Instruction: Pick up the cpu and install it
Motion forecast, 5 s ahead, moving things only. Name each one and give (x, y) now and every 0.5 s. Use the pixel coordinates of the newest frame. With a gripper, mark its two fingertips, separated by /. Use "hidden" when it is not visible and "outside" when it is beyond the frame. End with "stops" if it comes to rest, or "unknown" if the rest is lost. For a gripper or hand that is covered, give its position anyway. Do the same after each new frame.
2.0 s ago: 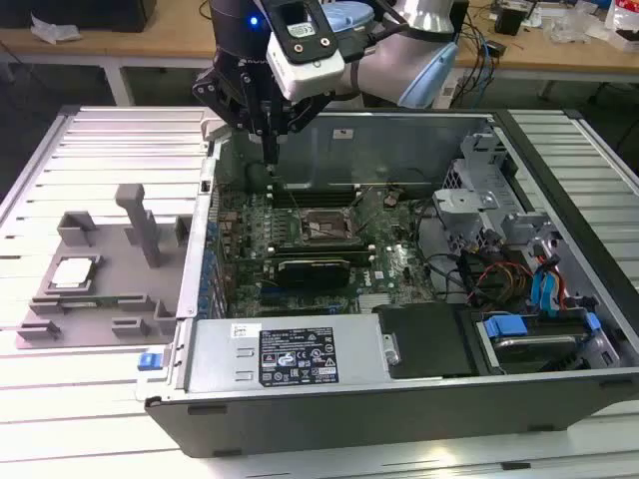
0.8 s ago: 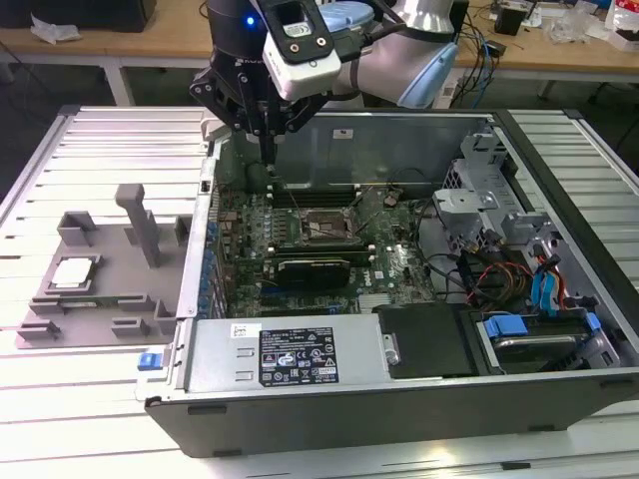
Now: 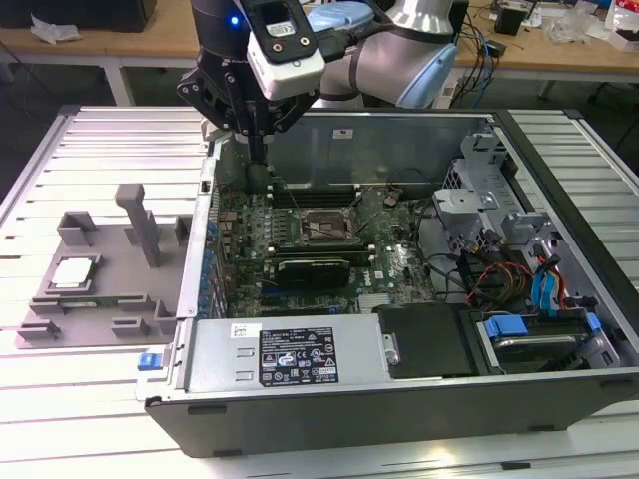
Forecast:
gripper: (261, 165)/(260, 165) (254, 166)/(253, 166) (250, 166)/(249, 166) (247, 166)/(247, 166) (241, 166)/(240, 166) (234, 166)/(234, 166) (226, 166)/(225, 166) (210, 166)/(210, 166) (200, 167)/(200, 167) (194, 167)/(193, 167) (185, 167)/(184, 167)

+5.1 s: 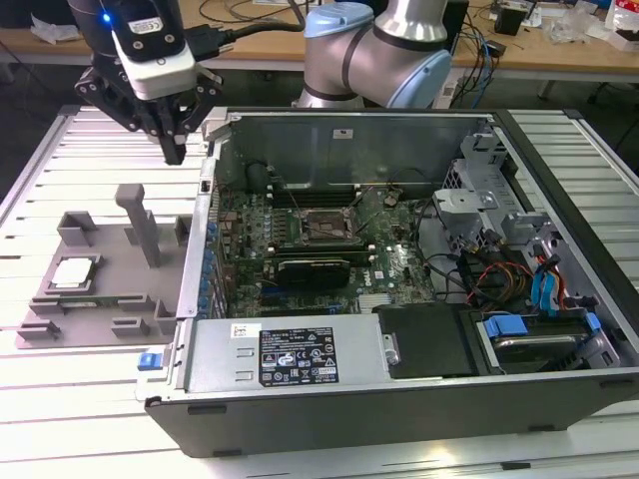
gripper: (183, 167)/(182, 167) (173, 167)/(172, 167) (163, 167)/(162, 167) (155, 167)/(154, 167) (146, 168)/(145, 168) (135, 168)/(135, 168) (124, 168)/(123, 168) (110, 168)/(110, 168) (93, 169)/(93, 169) (85, 176)/(84, 176) (78, 180)/(77, 180)

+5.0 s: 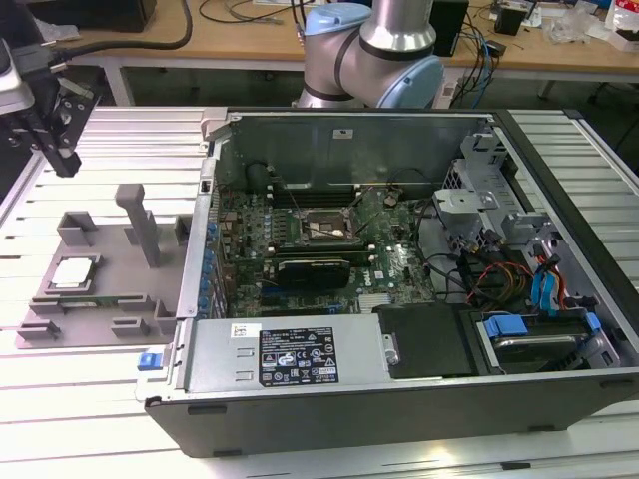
gripper: (78, 180)/(77, 180) (69, 182)/(68, 182) (63, 184)/(63, 184) (54, 187)/(54, 187) (53, 199)/(53, 199) (55, 207)/(55, 207) (57, 209)/(56, 209) (57, 209)/(56, 209) (57, 209)/(56, 209) (51, 210)/(51, 210) (47, 210)/(46, 210)

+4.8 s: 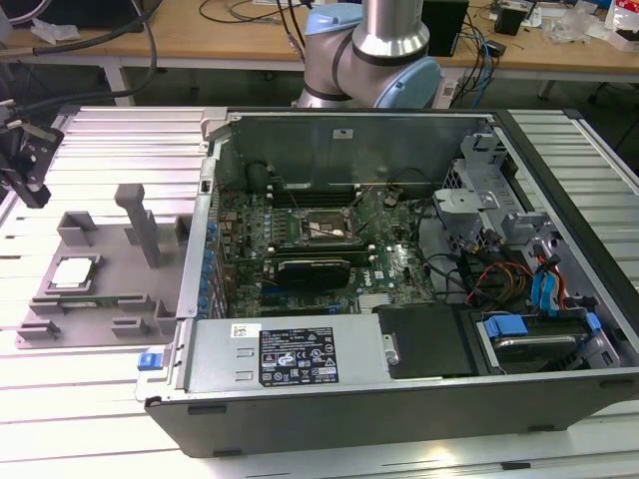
gripper: (49, 210)/(49, 210) (43, 211)/(42, 211) (38, 212)/(37, 212) (35, 213)/(35, 213) (34, 218)/(33, 218) (40, 228)/(39, 228) (46, 236)/(45, 236) (50, 243)/(50, 243) (56, 251)/(55, 251) (62, 263)/(61, 263) (70, 270)/(69, 270)

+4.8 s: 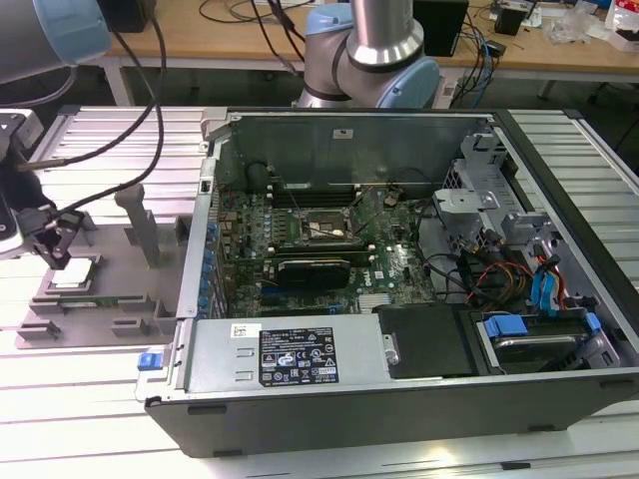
gripper: (68, 267)/(67, 267) (72, 273)/(71, 273) (80, 273)/(63, 273) (88, 272)/(53, 272) (93, 271)/(47, 271) (93, 272)/(47, 271) (97, 275)/(52, 275) (99, 276)/(54, 275) (101, 277)/(56, 277) stops

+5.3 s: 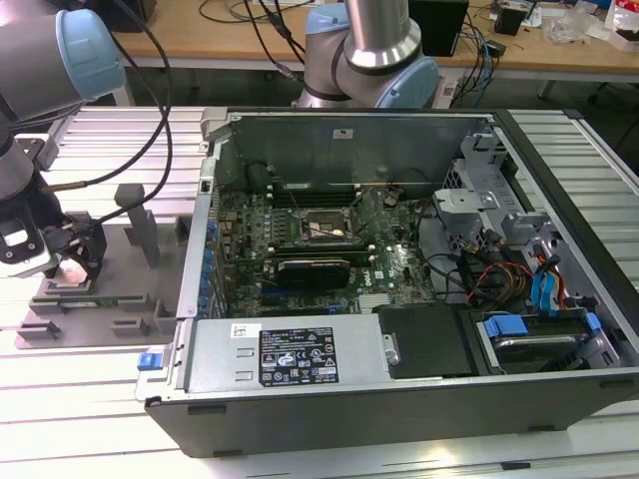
silver square CPU: (73, 271) (73, 271) (73, 271) (73, 271) (73, 271) (71, 269) (70, 266) (69, 264) (69, 263) (68, 263) (65, 258)
gripper: (100, 276)/(62, 277) (100, 277)/(62, 277) (101, 277)/(62, 277) (100, 276)/(62, 277) (100, 276)/(63, 276) (98, 276)/(66, 277) (96, 273)/(64, 275) (94, 270)/(61, 271) stops

